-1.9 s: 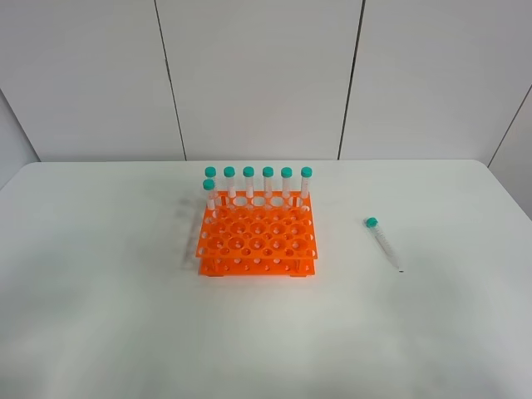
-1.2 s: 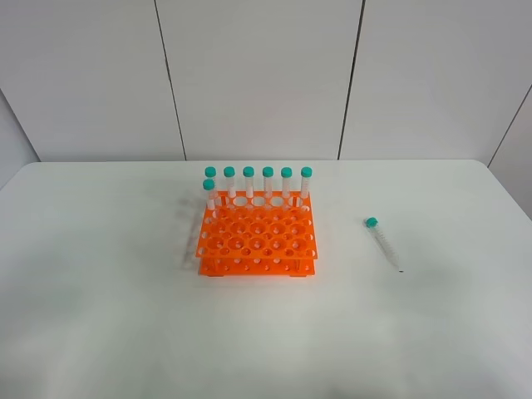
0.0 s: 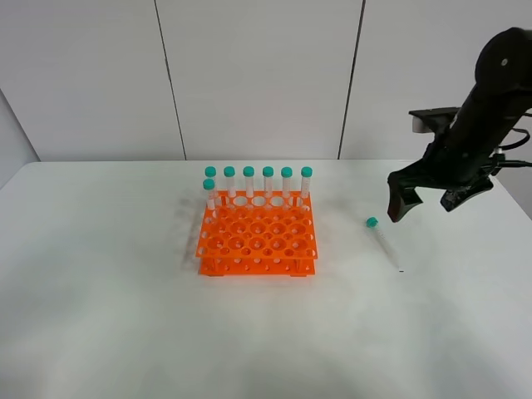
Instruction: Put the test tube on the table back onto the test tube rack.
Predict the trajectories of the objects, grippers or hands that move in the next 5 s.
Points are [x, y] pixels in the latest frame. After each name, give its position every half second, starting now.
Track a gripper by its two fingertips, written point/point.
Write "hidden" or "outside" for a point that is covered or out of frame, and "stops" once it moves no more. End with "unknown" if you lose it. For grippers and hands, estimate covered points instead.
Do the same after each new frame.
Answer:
clear test tube with green cap: [383, 242] [383, 242] [383, 242] [383, 242] [383, 242] [387, 239] [403, 208] [369, 207] [335, 206] [303, 221] [288, 218]
right gripper: [394, 222]/[448, 211] [392, 218]/[444, 206] [375, 240]/[422, 231] [370, 252]/[417, 244] [367, 260]/[413, 252] [389, 256]/[401, 253] [407, 224]/[418, 222] [376, 226]/[386, 221] [345, 227]/[354, 220] [311, 240]/[318, 231] [294, 236]/[302, 227]

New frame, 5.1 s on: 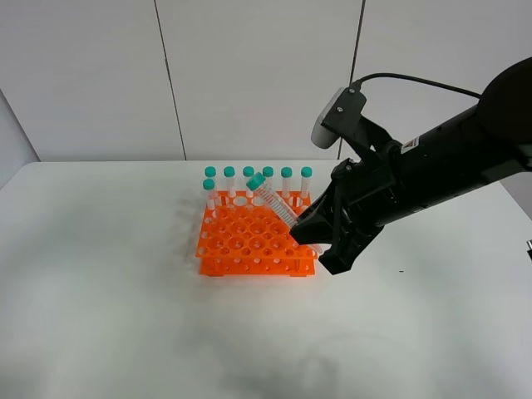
left gripper: outside [109, 148]/[105, 146] [187, 138]/[182, 141] [239, 154]/[233, 156] [292, 170]/[284, 171] [282, 168]/[277, 170] stops
right gripper: [292, 234]/[300, 224] [288, 230]/[296, 221] [287, 228]/[296, 218] [286, 227]/[295, 218] [286, 227]/[295, 218] [285, 227]/[294, 218] [277, 230]/[298, 205] [301, 218]/[329, 172] [377, 186]/[394, 146] [451, 200]/[515, 197] [479, 222]/[530, 218]

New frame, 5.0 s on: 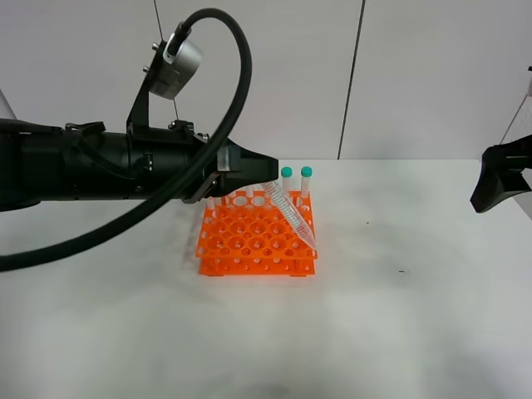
clear test tube with green cap: [285, 209] [285, 209] [285, 209] [285, 209] [285, 209] [284, 197] [233, 179] [230, 167] [232, 162] [225, 161] [229, 175]
left gripper: [278, 170]/[274, 170] [278, 170]/[274, 170] [278, 170]/[274, 170] [278, 170]/[274, 170] [278, 170]/[274, 170] [275, 157]/[272, 157] [228, 149]/[230, 143] [228, 148]/[235, 137] [232, 144]/[239, 134] [226, 141]/[231, 132] [232, 156]/[237, 149]
right gripper: [476, 212]/[530, 208] [510, 337]/[530, 337] outside outside outside outside outside outside outside outside outside

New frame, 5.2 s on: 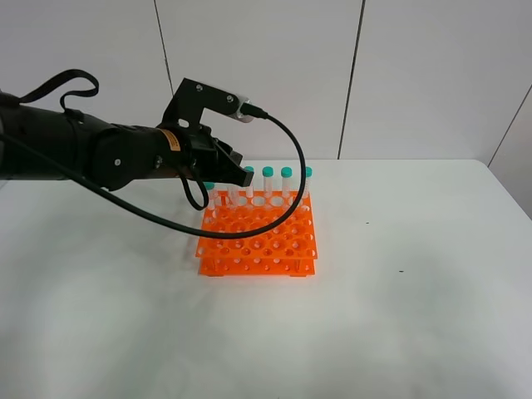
clear test tube with green cap: [232, 183] [228, 174] [227, 177] [228, 183] [229, 189] [229, 191] [229, 194] [229, 196] [229, 199] stops
left gripper: [236, 165]/[242, 157] [229, 154]/[234, 147] [229, 157]/[235, 151] [231, 164]/[237, 158] [233, 171]/[239, 164] [233, 174]/[239, 167] [233, 176]/[239, 169] [233, 178]/[239, 171] [232, 180]/[239, 174] [231, 183]/[240, 175] [229, 187]/[242, 177]

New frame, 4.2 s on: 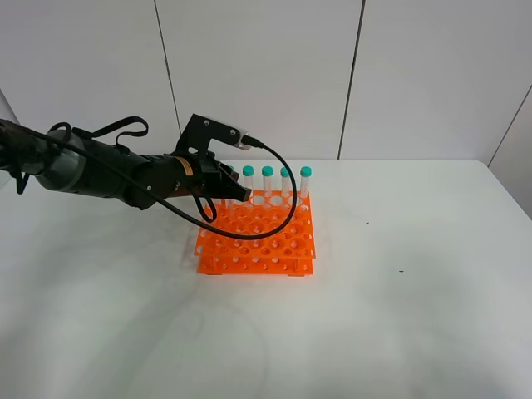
left gripper: [232, 181]/[239, 175] [230, 185]/[241, 176] [228, 189]/[243, 178] [223, 178]/[244, 164] [182, 196]/[206, 193] [114, 213]/[148, 216] [13, 224]/[65, 223] outside outside outside outside

